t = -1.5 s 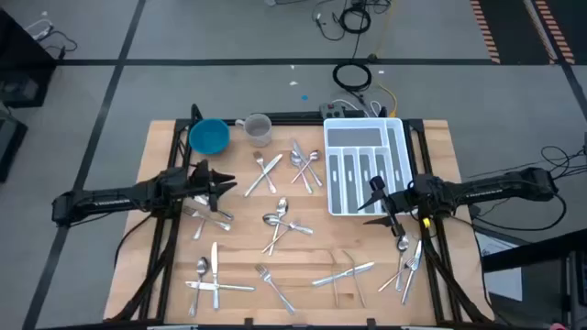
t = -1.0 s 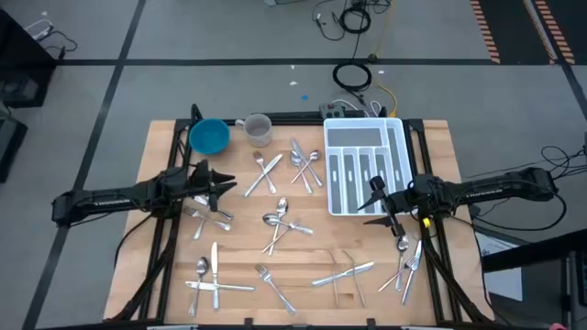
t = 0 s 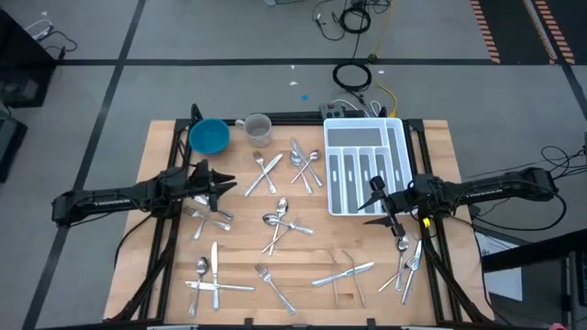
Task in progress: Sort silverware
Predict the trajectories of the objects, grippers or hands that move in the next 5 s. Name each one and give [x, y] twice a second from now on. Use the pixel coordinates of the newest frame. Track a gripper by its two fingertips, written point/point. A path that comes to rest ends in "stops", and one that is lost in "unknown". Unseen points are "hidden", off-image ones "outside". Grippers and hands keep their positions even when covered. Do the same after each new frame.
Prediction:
robot's left gripper: [236, 179]/[237, 185] [236, 179]/[237, 184] [236, 179]/[237, 184] [236, 173]/[237, 179] [230, 160]/[231, 165] [221, 155]/[219, 158] [216, 148]/[216, 152] [211, 179]/[216, 184] [211, 183]/[218, 195] [202, 183]/[214, 190] [207, 186]/[218, 193]
robot's right gripper: [363, 223]/[357, 210] [363, 223]/[358, 210] [364, 220]/[358, 208] [372, 179]/[367, 171] [378, 150]/[379, 145] [378, 153]/[377, 147] [371, 147]/[375, 135] [379, 154]/[383, 141] [373, 157]/[378, 143] [366, 160]/[372, 146] [363, 161]/[369, 147]

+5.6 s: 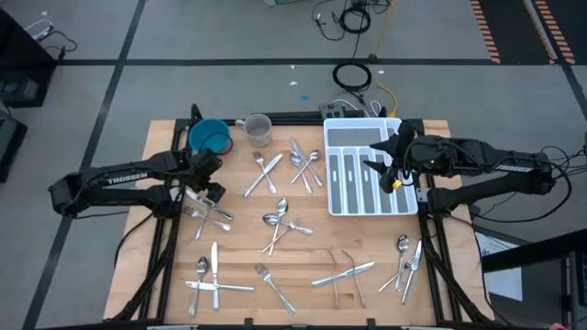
silver spoon: [205, 213] [205, 213] [208, 213] [210, 212] [209, 209] [209, 206] [218, 191] [240, 164] [263, 142] [293, 129] [324, 139]
robot's left gripper: [208, 187]/[219, 194] [209, 189]/[219, 195] [213, 193]/[222, 199] [218, 195]/[227, 199] [218, 194]/[226, 197] [223, 195]/[224, 196] [237, 184]/[238, 184] [250, 143]/[251, 143] [282, 115]/[282, 115] [290, 115]/[291, 115] [340, 140]/[340, 141]
robot's right gripper: [363, 161]/[369, 147] [363, 161]/[369, 147] [363, 161]/[369, 147] [363, 161]/[369, 147] [363, 161]/[369, 147] [363, 161]/[369, 147] [363, 161]/[369, 147] [359, 154]/[368, 141] [328, 148]/[337, 137] [345, 156]/[351, 144] [379, 160]/[383, 148]

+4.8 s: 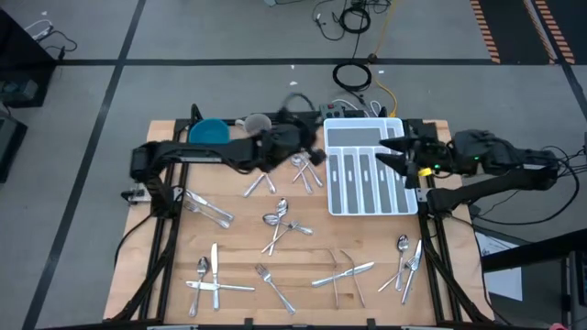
silver spoon: [317, 129] [335, 155] [344, 165] [333, 168] [313, 171] [308, 170] [319, 172] [327, 174] [330, 176] [333, 178] [334, 180]
robot's left gripper: [322, 122]/[322, 123] [354, 179]/[353, 180] [363, 198]/[362, 198] [331, 142]/[332, 143] [309, 152]/[310, 152] [311, 149]/[312, 149] [326, 151]/[326, 151] [338, 155]/[339, 155] [334, 158]/[335, 158] [335, 160]/[336, 159] [335, 162]/[336, 162]

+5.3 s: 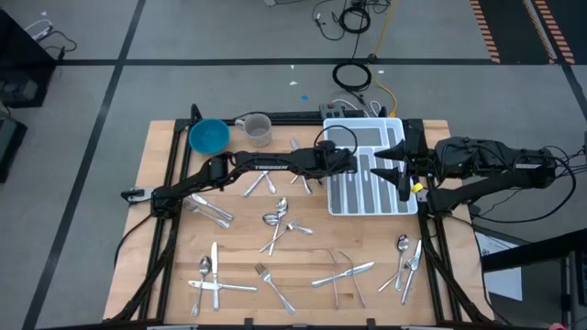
silver spoon: [278, 223] [278, 223] [278, 223] [278, 223] [278, 223] [278, 223] [278, 223] [278, 223] [277, 225] [278, 216] [285, 191]
robot's left gripper: [336, 162]/[340, 162] [344, 161]/[348, 162] [320, 140]/[323, 145] [273, 152]/[275, 158] [281, 177]/[281, 182] [279, 179]/[279, 184] [281, 192]/[281, 196] [283, 194]/[283, 198] [282, 200]/[281, 203] [284, 200]/[284, 200] [298, 169]/[298, 169]
robot's right gripper: [370, 170]/[374, 156] [371, 170]/[374, 156] [372, 169]/[376, 155] [362, 172]/[367, 158] [357, 172]/[362, 159] stops

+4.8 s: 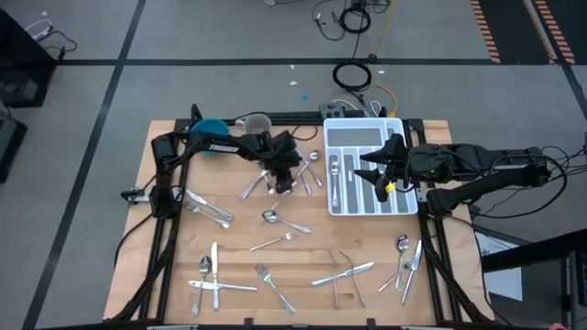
silver spoon: [282, 197] [290, 182] [316, 167] [337, 157] [336, 165] [336, 173] [335, 177] stops
silver spoon: [283, 221] [274, 211] stops
robot's left gripper: [292, 180]/[292, 180] [302, 161]/[302, 161] [321, 130]/[321, 130] [339, 135]/[339, 135] [338, 153]/[338, 153] [336, 154]/[337, 154] [336, 156]/[338, 157] [339, 158]/[340, 162] [330, 218]/[326, 223] [333, 238]/[328, 243] [332, 246]/[328, 251]

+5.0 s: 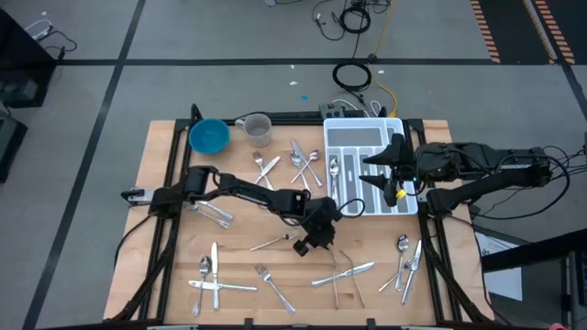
silver fork: [334, 278] [334, 278] [344, 272] [341, 263] [331, 205] [336, 196] [341, 188] [347, 179] [349, 181] [352, 184] [353, 185]
robot's left gripper: [332, 246]/[328, 251] [336, 252]/[332, 255] [334, 249]/[334, 250] [328, 242]/[328, 242] [323, 196]/[323, 196] [324, 159]/[324, 159] [343, 147]/[343, 147] [343, 161]/[342, 161] [343, 163]/[343, 163] [351, 165]/[350, 166] [352, 167]/[351, 168]

